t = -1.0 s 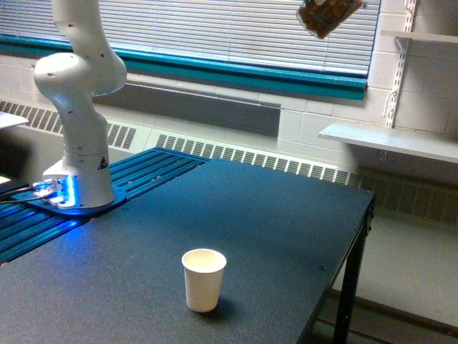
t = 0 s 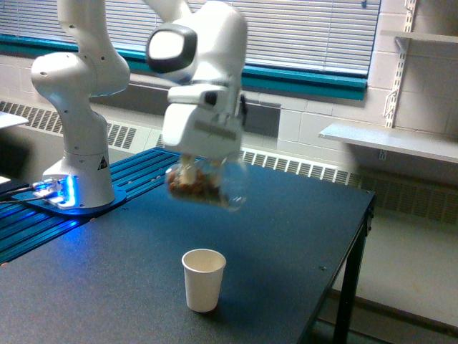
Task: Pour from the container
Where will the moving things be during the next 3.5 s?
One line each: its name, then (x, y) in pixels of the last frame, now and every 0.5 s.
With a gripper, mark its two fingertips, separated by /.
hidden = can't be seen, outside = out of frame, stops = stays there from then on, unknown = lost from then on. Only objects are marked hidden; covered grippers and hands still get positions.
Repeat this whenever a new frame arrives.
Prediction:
clear plastic cup: (207, 182) (172, 196) (162, 201) (164, 207) (164, 207) (160, 206) (159, 203) (157, 201)
brown almonds: (196, 188) (163, 201) (156, 207) (163, 217) (171, 229) (179, 250) (188, 265) (195, 274)
gripper: (205, 183)/(208, 184) (169, 199)/(171, 199) (158, 202)/(159, 203) (160, 209)/(161, 209) (160, 209)/(162, 209) (157, 208)/(158, 209) (156, 204)/(157, 205) (153, 203)/(154, 204)

